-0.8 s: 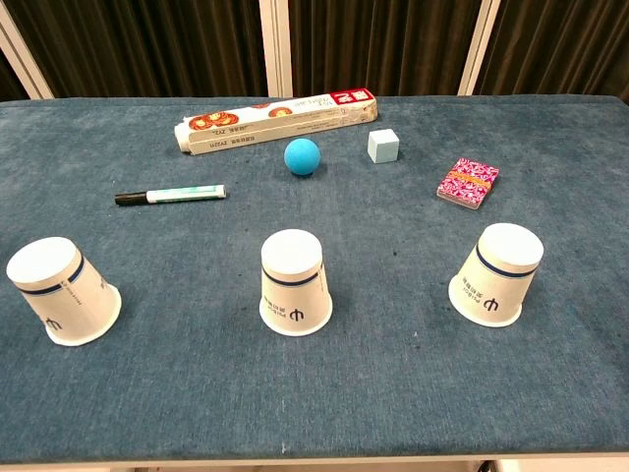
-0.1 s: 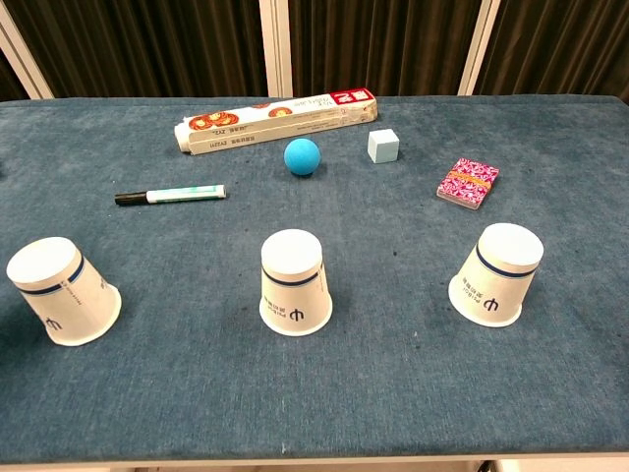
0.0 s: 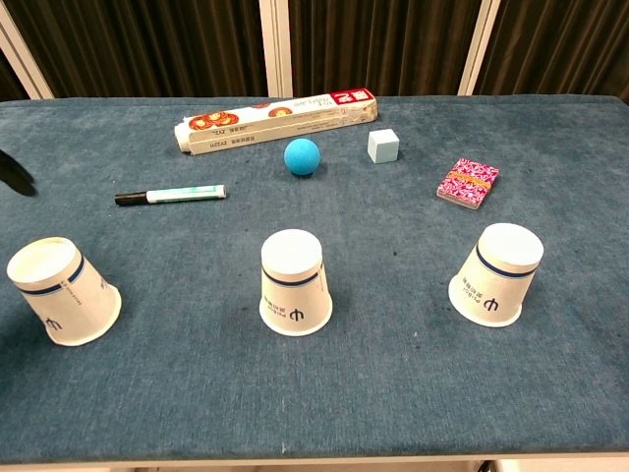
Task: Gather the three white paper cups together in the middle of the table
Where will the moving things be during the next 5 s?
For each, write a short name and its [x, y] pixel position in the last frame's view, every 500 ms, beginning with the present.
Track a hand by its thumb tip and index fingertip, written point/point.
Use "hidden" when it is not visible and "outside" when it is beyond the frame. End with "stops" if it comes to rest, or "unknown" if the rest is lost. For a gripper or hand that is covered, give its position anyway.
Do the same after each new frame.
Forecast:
white paper cup: [65, 291] [65, 291] [82, 282] [158, 275] [203, 279] [212, 280] stops
white paper cup: [496, 275] [496, 275] [496, 275] [496, 275] [496, 275] [496, 275] [496, 275] [496, 275] [495, 267] [419, 167] [318, 175]
left robot hand: [0, 285]/[32, 193] [5, 310]/[69, 237] [38, 289]/[83, 231] [120, 277]/[161, 224] [170, 279]/[209, 230] [173, 283]/[217, 216] [80, 234]/[121, 151] outside outside outside outside
right robot hand: outside outside outside outside outside outside [627, 231]/[572, 143] [553, 270]/[488, 199] [529, 266]/[478, 219] [463, 159]/[406, 104] [355, 166]/[298, 113]

